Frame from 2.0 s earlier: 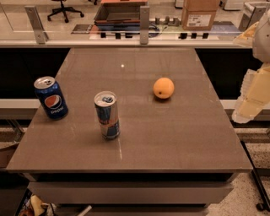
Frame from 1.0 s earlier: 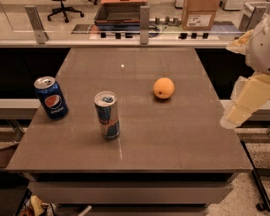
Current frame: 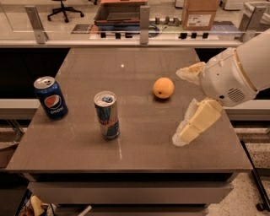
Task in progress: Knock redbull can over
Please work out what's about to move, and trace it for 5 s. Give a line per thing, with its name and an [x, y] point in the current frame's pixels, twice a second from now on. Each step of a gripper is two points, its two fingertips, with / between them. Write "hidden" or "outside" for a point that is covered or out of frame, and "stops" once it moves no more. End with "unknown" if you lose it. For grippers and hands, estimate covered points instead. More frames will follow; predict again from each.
robot gripper: [176, 143]/[177, 73] [160, 148]/[165, 78] [157, 147]/[164, 77] [140, 141]/[149, 75] [125, 139]/[135, 76] [118, 142]/[129, 81] [113, 145]/[127, 84] [110, 145]/[124, 85] [105, 135]/[117, 92] [102, 125]/[111, 99] [100, 121]/[109, 101]

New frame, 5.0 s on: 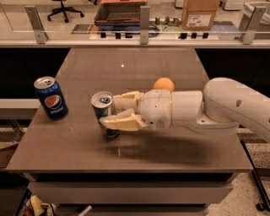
Red Bull can: [106, 116] [105, 115] [105, 113] [110, 102] [118, 97] [123, 102] [126, 110] [122, 119] [118, 128] [111, 133] [108, 134]
robot gripper: [100, 121]/[109, 101] [99, 121]/[107, 101] [100, 119]/[107, 99] [104, 108]/[109, 89] [111, 102]/[115, 84] [116, 108]/[119, 90] [118, 116]/[120, 97] [112, 126]/[115, 108] [106, 137]/[109, 118] [100, 144]/[103, 124] [97, 145]/[100, 125]

